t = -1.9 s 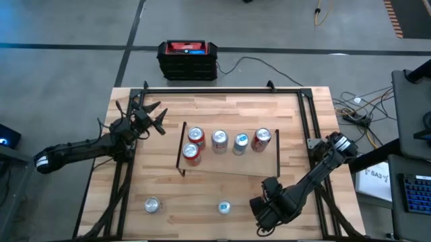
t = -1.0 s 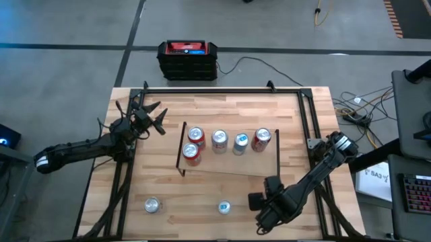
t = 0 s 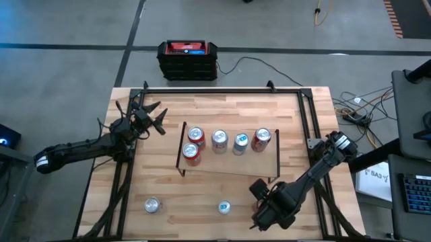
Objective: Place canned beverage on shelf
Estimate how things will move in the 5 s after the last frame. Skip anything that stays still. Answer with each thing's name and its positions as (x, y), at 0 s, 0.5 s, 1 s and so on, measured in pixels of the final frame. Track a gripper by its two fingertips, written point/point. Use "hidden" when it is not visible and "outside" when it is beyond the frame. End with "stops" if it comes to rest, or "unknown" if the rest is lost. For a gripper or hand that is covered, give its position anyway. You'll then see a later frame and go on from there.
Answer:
robot's right gripper: (260, 199)/(269, 209) (257, 199)/(270, 209) (253, 208)/(271, 203) (253, 206)/(270, 200) (254, 204)/(268, 204) (256, 198)/(268, 212) (252, 201)/(269, 211) (250, 208)/(270, 208) (249, 208)/(269, 208) (252, 209)/(270, 209) (253, 207)/(266, 207)

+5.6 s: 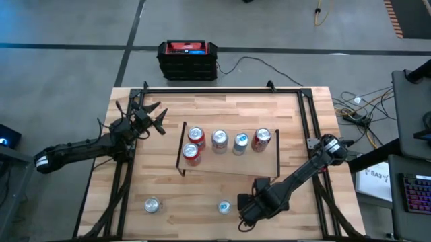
dark red soda can: hidden hidden hidden hidden (259, 204) (254, 199) (252, 197) (250, 198) (249, 198) stops
robot's right gripper: (251, 203)/(265, 203) (251, 199)/(265, 199) (248, 201)/(264, 201) (247, 201)/(264, 204) (249, 204)/(265, 205) (246, 200)/(261, 197) (244, 200)/(257, 194) (243, 201)/(255, 194) (242, 203)/(254, 193) stops

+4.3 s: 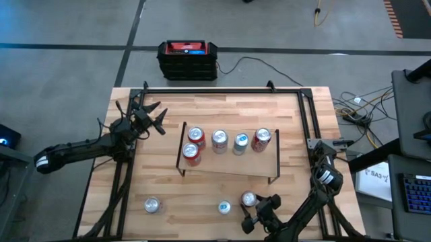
dark red soda can: (248, 199) (247, 199) (245, 202) (243, 205) (242, 202) (241, 199) (235, 184) (231, 173) (231, 169) (231, 166) (230, 164)
robot's right gripper: (241, 204)/(253, 194) (240, 205)/(252, 194) (241, 205)/(251, 196) (239, 215)/(248, 203) (239, 215)/(248, 202) (238, 206)/(247, 192) (229, 188)/(240, 176) (224, 174)/(236, 164) (225, 170)/(237, 161) (224, 167)/(236, 159) (223, 165)/(237, 157)

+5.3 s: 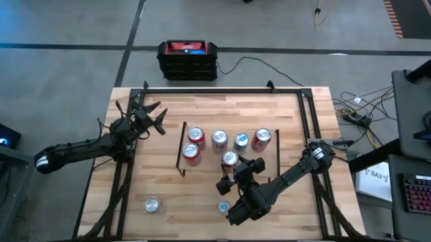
robot's right gripper: (223, 163)/(237, 154) (223, 167)/(238, 158) (222, 167)/(237, 157) (221, 171)/(238, 158) (224, 179)/(241, 166) (231, 198)/(245, 184) (229, 191)/(243, 178) (219, 186)/(234, 173) (216, 178)/(232, 166) (217, 178)/(233, 166) (218, 170)/(234, 159)

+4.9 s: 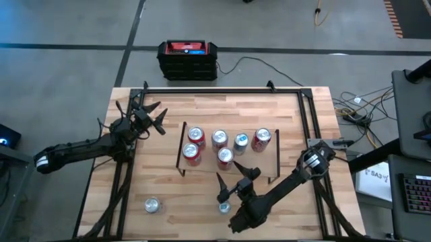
dark red soda can: (225, 159) (225, 158) (225, 157) (226, 156) (227, 157) (229, 159) (232, 159) (235, 159) (238, 159) (243, 160) (248, 161)
robot's right gripper: (218, 172)/(234, 161) (219, 168)/(235, 158) (219, 160)/(236, 151) (219, 159)/(235, 150) (221, 161)/(233, 154) (223, 163)/(236, 156) (226, 163)/(238, 156) (228, 164)/(241, 156) (231, 163)/(245, 156) (238, 164)/(251, 157) (243, 166)/(256, 158)

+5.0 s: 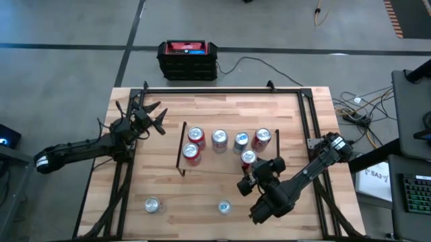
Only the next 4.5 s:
dark red soda can: (248, 161) (254, 161) (257, 163) (259, 164) stops
robot's right gripper: (243, 166)/(256, 158) (248, 166)/(261, 158) (251, 169)/(263, 160) (254, 170)/(266, 160) (257, 173)/(268, 162) (257, 173)/(269, 162) (253, 170)/(267, 159) (252, 167)/(266, 155) stops

